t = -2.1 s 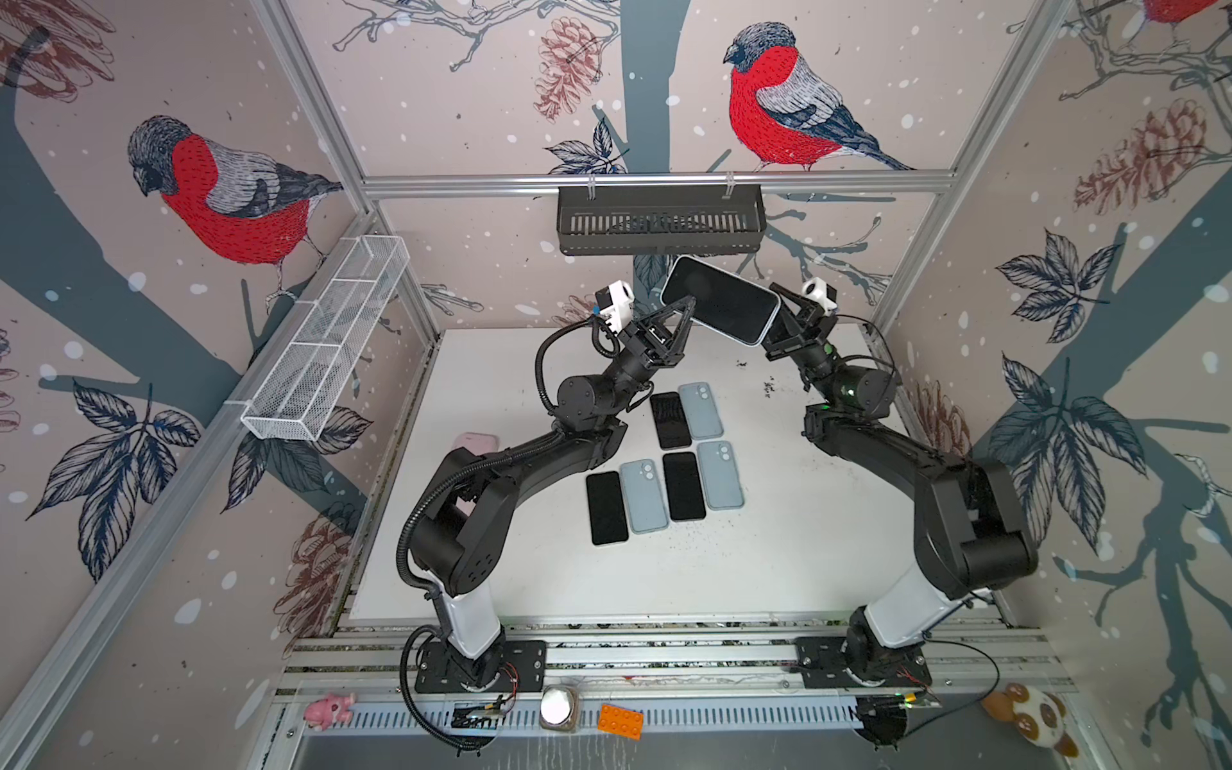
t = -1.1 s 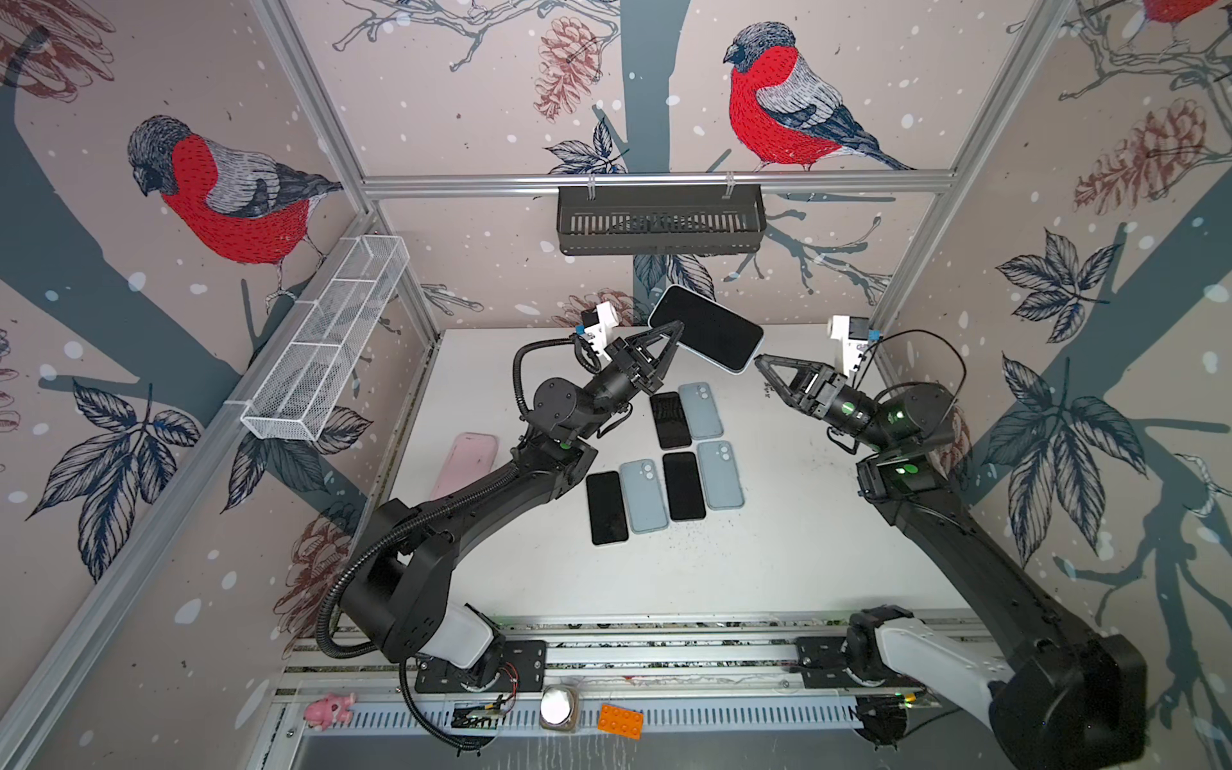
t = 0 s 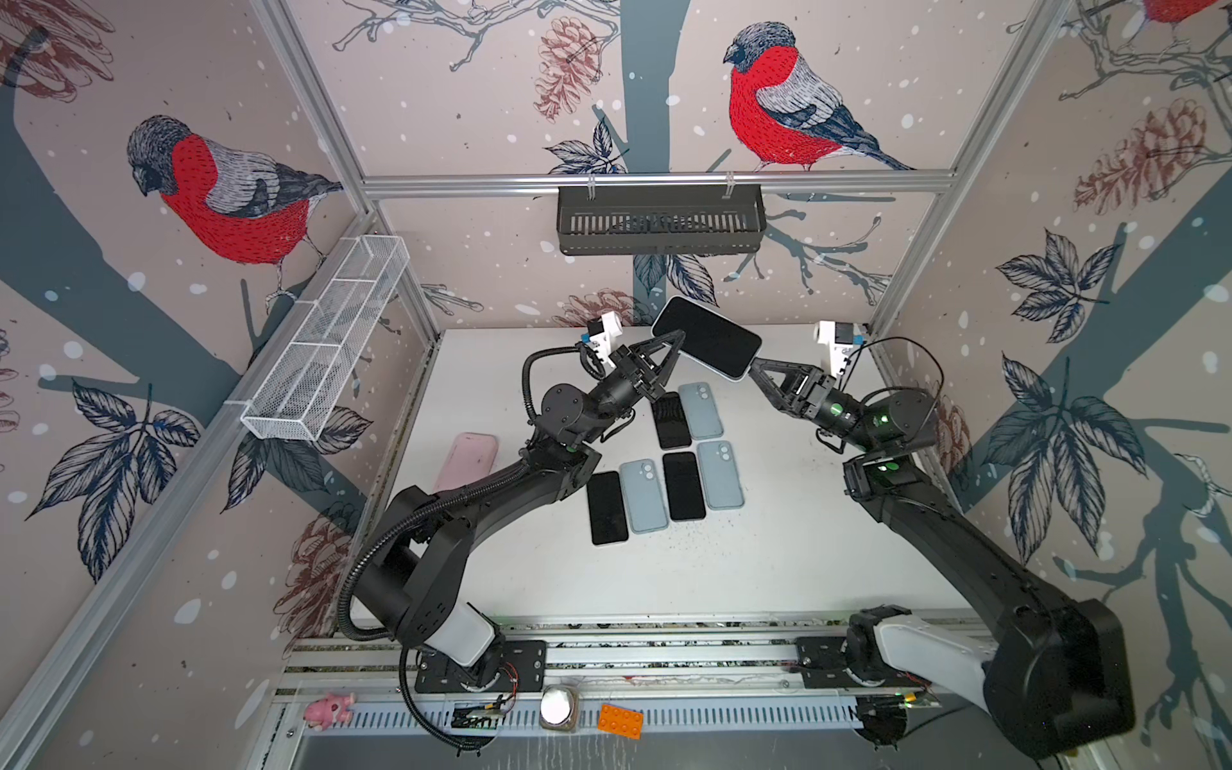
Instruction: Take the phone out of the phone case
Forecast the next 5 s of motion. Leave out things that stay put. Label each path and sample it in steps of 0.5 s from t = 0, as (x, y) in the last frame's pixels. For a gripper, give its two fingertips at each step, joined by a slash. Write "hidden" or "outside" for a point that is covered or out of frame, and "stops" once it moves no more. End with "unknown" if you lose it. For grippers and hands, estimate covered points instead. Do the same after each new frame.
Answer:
black smartphone: (706, 337) (711, 340) (722, 358) (733, 373) (730, 393) (728, 398) hidden hidden hidden hidden hidden
light blue phone case: (706, 337) (711, 342) (722, 358) (733, 373) (730, 393) (728, 400) hidden hidden hidden hidden (714, 422)
robot's left gripper: (685, 336)/(684, 334) (688, 336)/(687, 334) (699, 352)/(698, 350) (701, 368)/(699, 354) (662, 367)/(680, 350) (720, 355)/(761, 376) (723, 391)/(756, 417) (722, 399)/(751, 423) (720, 400)/(746, 422) (719, 403)/(734, 416) (704, 400)/(707, 403)
robot's right gripper: (753, 362)/(748, 365) (750, 361)/(746, 365) (742, 372)/(741, 373) (751, 387)/(750, 388) (747, 404)/(747, 406) (743, 410)/(742, 412) (740, 411)/(739, 413) (735, 415)/(735, 417) (735, 416)/(734, 419) (731, 419)/(731, 421) (725, 423)/(725, 425)

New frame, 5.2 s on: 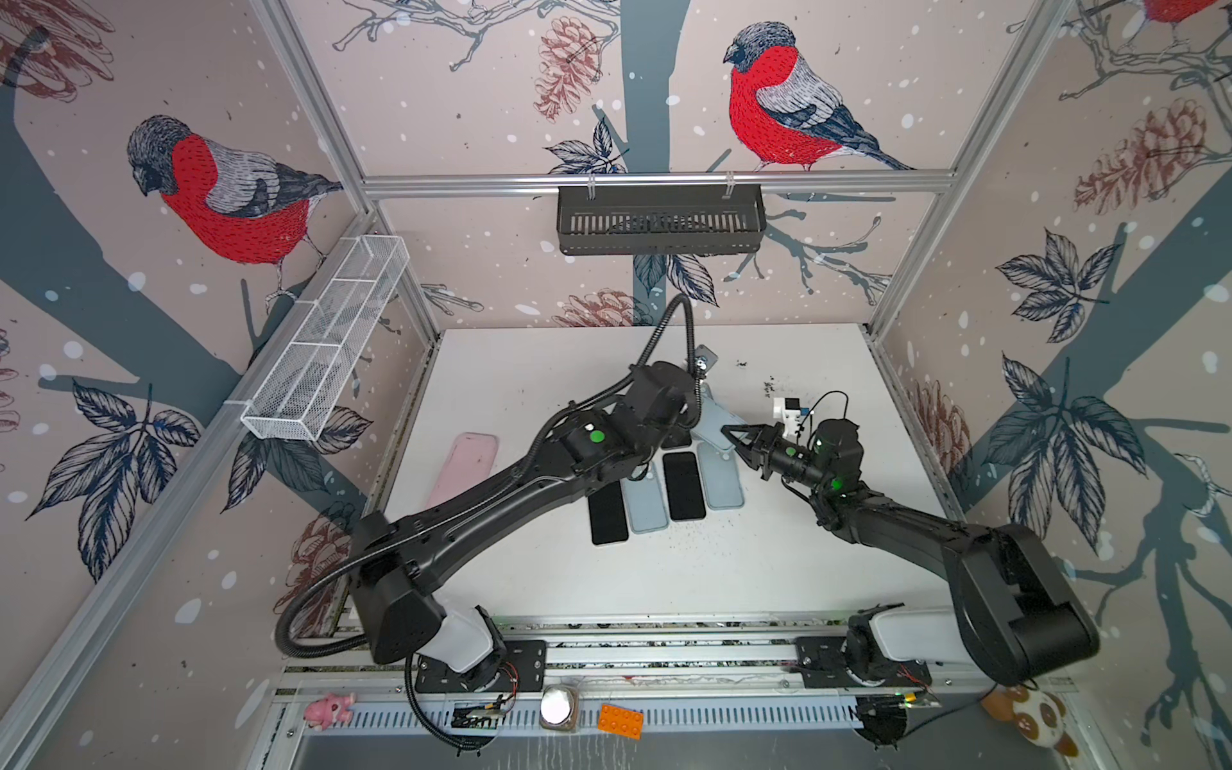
light blue phone case: (714, 422) (686, 430) (659, 426) (647, 425) (641, 427) stops
robot's left gripper: (674, 386)/(678, 389) (615, 417)/(617, 421) (599, 434)/(600, 438) (597, 443)/(598, 447) (596, 437)/(599, 452) (595, 433)/(601, 462) (591, 422)/(602, 463) (588, 426)/(600, 468) (593, 416)/(607, 457) (542, 357)/(598, 376) (484, 427)/(536, 417)
robot's right gripper: (723, 429)/(723, 432) (703, 438)/(703, 441) (667, 432)/(667, 436) (651, 429)/(651, 432) (644, 423)/(644, 442) (630, 423)/(633, 453) (631, 422)/(636, 460) (637, 424)/(643, 463) (673, 425)/(676, 464) (740, 393)/(760, 417) (811, 404)/(853, 422)

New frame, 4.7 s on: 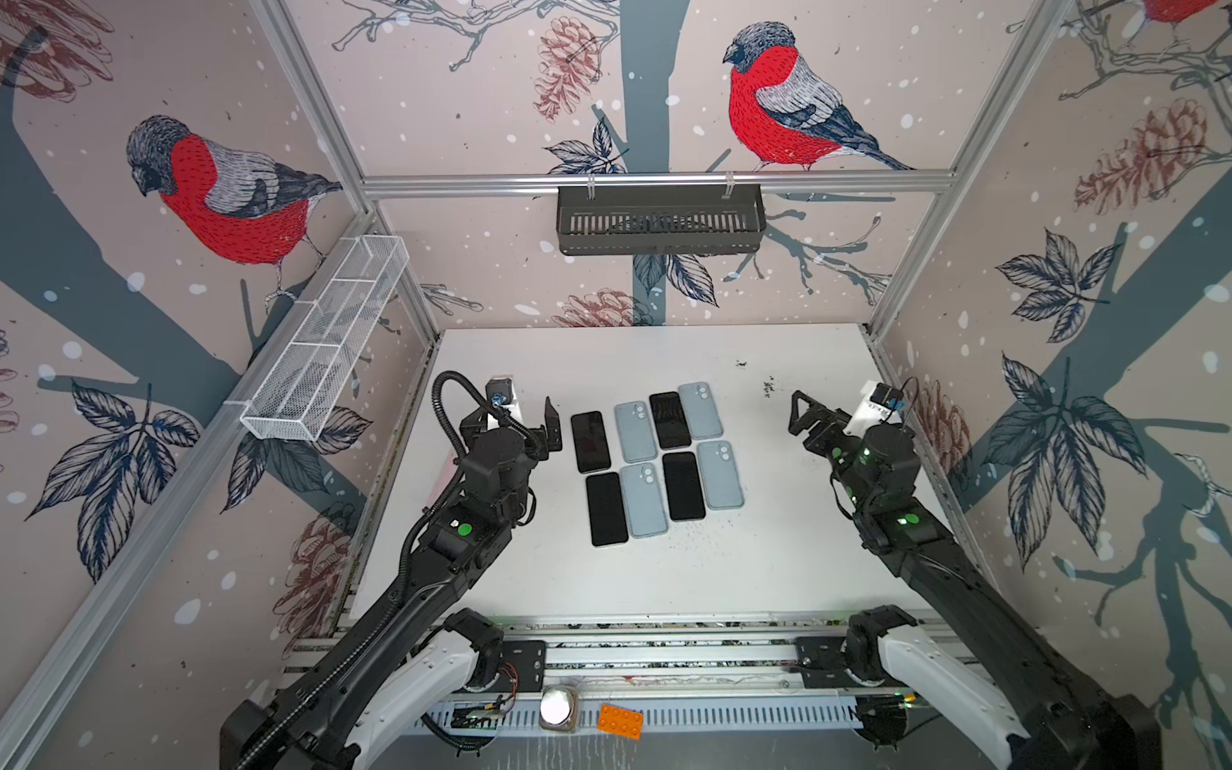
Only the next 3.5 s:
robot's left gripper: (488, 405)/(546, 400) (510, 442)/(549, 435) (553, 460)/(554, 460) (574, 454)/(575, 454) (576, 448)/(577, 447) (463, 456)/(516, 441) (461, 462)/(511, 453) (473, 432)/(522, 428)
robot's right gripper: (798, 394)/(836, 412) (796, 419)/(837, 436) (788, 419)/(828, 433) (784, 422)/(824, 435) (784, 425)/(823, 438) (807, 434)/(853, 446) (834, 430)/(886, 444) (819, 425)/(868, 436)

